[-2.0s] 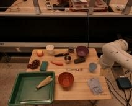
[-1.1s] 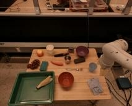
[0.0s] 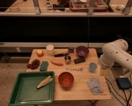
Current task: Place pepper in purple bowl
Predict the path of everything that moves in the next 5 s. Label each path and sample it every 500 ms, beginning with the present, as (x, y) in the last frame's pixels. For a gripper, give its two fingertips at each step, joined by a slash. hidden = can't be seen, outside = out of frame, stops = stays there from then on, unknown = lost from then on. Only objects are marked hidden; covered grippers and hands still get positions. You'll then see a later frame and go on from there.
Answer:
red chili pepper: (57, 63) (57, 63) (57, 63) (57, 63) (57, 63) (57, 63) (57, 63) (57, 63) (57, 63) (56, 62) (54, 59)
robot's right gripper: (101, 75)/(97, 63) (97, 69)/(93, 57) (81, 59)/(78, 47) (65, 56)/(63, 45) (53, 59)/(51, 49) (51, 62)/(49, 54) (52, 63)/(49, 54) (57, 65)/(55, 57) (59, 67)/(57, 59) (58, 67)/(56, 62) (54, 59)/(54, 59)

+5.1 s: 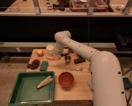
red chili pepper: (54, 58) (61, 50) (70, 50) (74, 48) (79, 46) (82, 43) (84, 41) (85, 40) (83, 42) (84, 44) (87, 46)
robot's right gripper: (55, 58)/(54, 57) (62, 49)/(62, 48) (72, 50)/(72, 49) (72, 49)/(72, 49) (81, 46)/(81, 45) (85, 44)/(85, 44) (87, 41)/(87, 40) (87, 40)/(87, 40) (86, 42)/(86, 41) (86, 45)/(86, 44) (88, 46)/(88, 46)

